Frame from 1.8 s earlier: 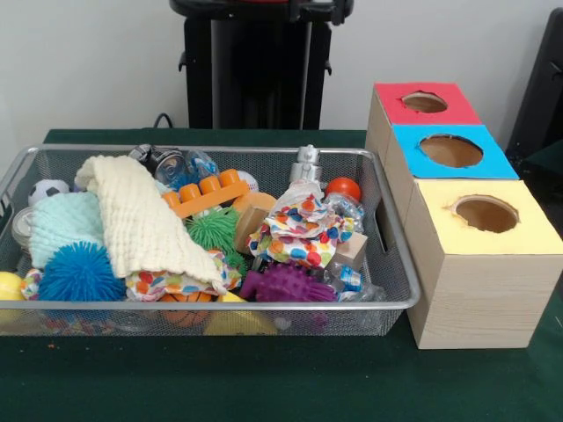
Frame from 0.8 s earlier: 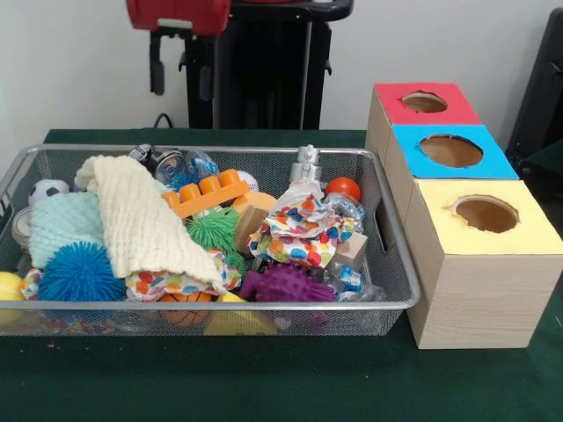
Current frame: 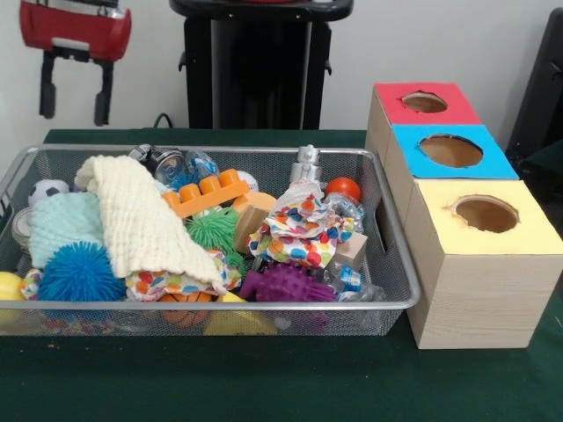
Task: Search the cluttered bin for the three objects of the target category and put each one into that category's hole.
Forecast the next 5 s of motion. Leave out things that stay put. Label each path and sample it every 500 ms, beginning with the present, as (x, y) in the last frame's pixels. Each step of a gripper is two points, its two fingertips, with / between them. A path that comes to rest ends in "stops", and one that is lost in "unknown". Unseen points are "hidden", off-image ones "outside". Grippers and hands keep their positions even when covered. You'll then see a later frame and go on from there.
cream cloth: (146, 223) (146, 223) (148, 223) (153, 229) (160, 233) (160, 230) (155, 225) (153, 223) (153, 223) (156, 224) (161, 227)
long orange toy brick: (205, 194) (205, 194) (205, 194) (206, 194) (208, 193) (209, 193) (208, 193) (208, 193) (208, 193) (210, 193) (217, 193)
gripper: (70, 130)/(30, 123) (53, 174)/(15, 171) (97, 208)/(63, 209) (128, 224)/(96, 229) (157, 242)/(126, 250) (150, 217)/(117, 224) (125, 192)/(91, 196) (110, 186)/(77, 188) (114, 195)/(82, 197) (143, 205)/(110, 210) (159, 219)/(128, 224)

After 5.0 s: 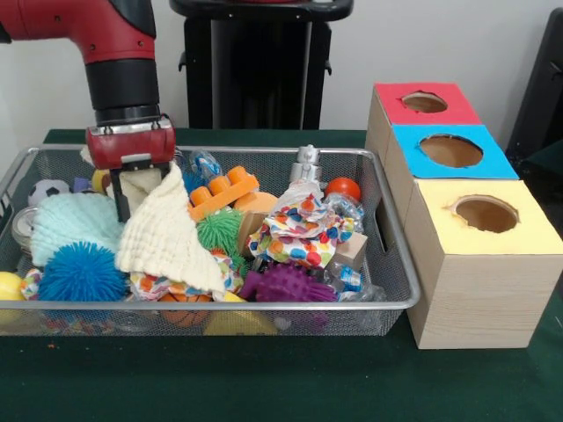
cream cloth: (161, 227) (156, 231) (151, 232) (147, 229) (145, 227) (149, 228) (164, 231) (189, 227) (230, 216) (270, 204) (289, 197)
mint green cloth: (87, 226) (86, 227) (84, 226) (83, 225) (85, 224) (90, 223) (116, 217) (148, 211) (207, 195) (246, 181) (261, 178)
polka dot paper sheet: (185, 273) (185, 273) (184, 273) (181, 272) (180, 271) (181, 271) (185, 271) (191, 265) (206, 247) (228, 233) (242, 226)
crumpled polka dot paper: (300, 228) (300, 228) (300, 228) (300, 228) (300, 228) (300, 228) (301, 228) (307, 230) (315, 232) (331, 232) (343, 232)
long orange toy brick: (217, 193) (212, 195) (209, 195) (208, 195) (208, 195) (208, 195) (217, 194) (250, 190) hidden hidden hidden
green spiky ball: (221, 232) (217, 232) (215, 232) (214, 231) (214, 230) (214, 231) (220, 232) (247, 236) hidden hidden hidden
gripper: (160, 212)/(128, 218) (143, 235)/(111, 239) (117, 243)/(84, 244) (106, 240)/(78, 241) (90, 238)/(90, 238) (94, 236)/(94, 236) (145, 215)/(145, 215) (198, 214)/(198, 214) (258, 207)/(258, 207) (307, 189)/(307, 189) (326, 185)/(326, 185)

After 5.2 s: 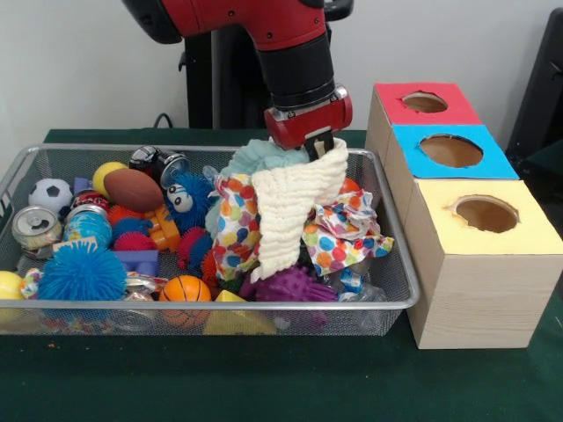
cream cloth: (293, 196) (305, 193) (322, 186) (325, 193) (325, 193) (318, 197) (307, 196) stops
mint green cloth: (263, 178) (275, 176) (299, 169) (311, 167) (311, 167) (300, 171) (267, 174) (228, 182) (202, 197) (182, 201) (107, 191)
polka dot paper sheet: (245, 225) (251, 221) (256, 211) (256, 209) (256, 209) (251, 215) (242, 226) (243, 229) (245, 229) (245, 229) (240, 226)
gripper: (328, 185)/(328, 185) (335, 182)/(335, 182) (355, 172)/(355, 172) (360, 172)/(360, 172) (360, 172)/(360, 172) (342, 174)/(342, 174) (286, 173)/(286, 173) (213, 167)/(213, 167) (167, 162)/(167, 162) (146, 150)/(146, 150) (89, 123)/(89, 123)

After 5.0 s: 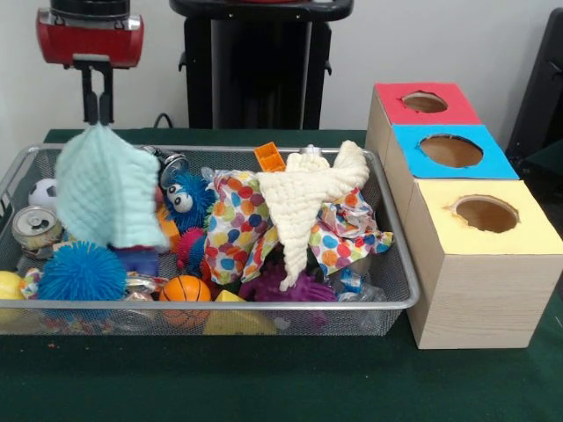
cream cloth: (307, 195) (307, 195) (307, 195) (307, 195) (307, 195) (307, 195) (307, 195) (309, 195) (309, 192) (286, 191) (268, 195)
mint green cloth: (107, 191) (90, 189) (94, 194) (117, 223) (122, 229) (122, 229) (122, 229) (122, 229) (122, 229) (121, 229) (117, 230)
polka dot paper sheet: (240, 226) (240, 226) (240, 226) (240, 226) (240, 226) (240, 226) (240, 226) (240, 223) (233, 218) (208, 220) (195, 224)
crumpled polka dot paper: (347, 231) (347, 231) (347, 231) (347, 231) (347, 231) (347, 231) (347, 231) (347, 228) (340, 220) (310, 218) (283, 222)
long orange toy brick: (273, 167) (273, 167) (273, 167) (273, 167) (273, 167) (273, 167) (273, 167) (270, 166) (261, 164) (248, 162) hidden
gripper: (89, 123)/(89, 123) (64, 118)/(64, 118) (71, 119)/(71, 119) (104, 123)/(63, 120) (164, 131)/(124, 132) (263, 146)/(225, 153) (327, 173)/(293, 183) (351, 205)/(319, 215) (332, 209)/(306, 216) (300, 213)/(274, 216) (260, 221)/(260, 221)

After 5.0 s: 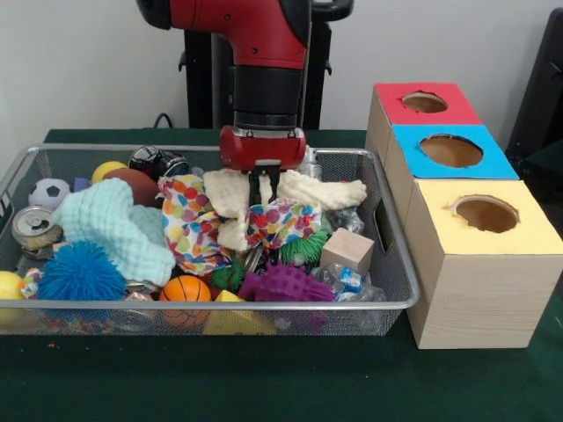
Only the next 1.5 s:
cream cloth: (268, 195) (251, 193) (172, 192) (132, 190)
mint green cloth: (117, 230) (112, 230) (101, 239) (99, 245)
polka dot paper sheet: (195, 224) (180, 227) (156, 230) (143, 228)
crumpled polka dot paper: (283, 222) (261, 222) (162, 204) (115, 198)
gripper: (260, 221)/(260, 221) (245, 218)/(245, 218) (154, 192)/(154, 192) (100, 181)/(100, 181)

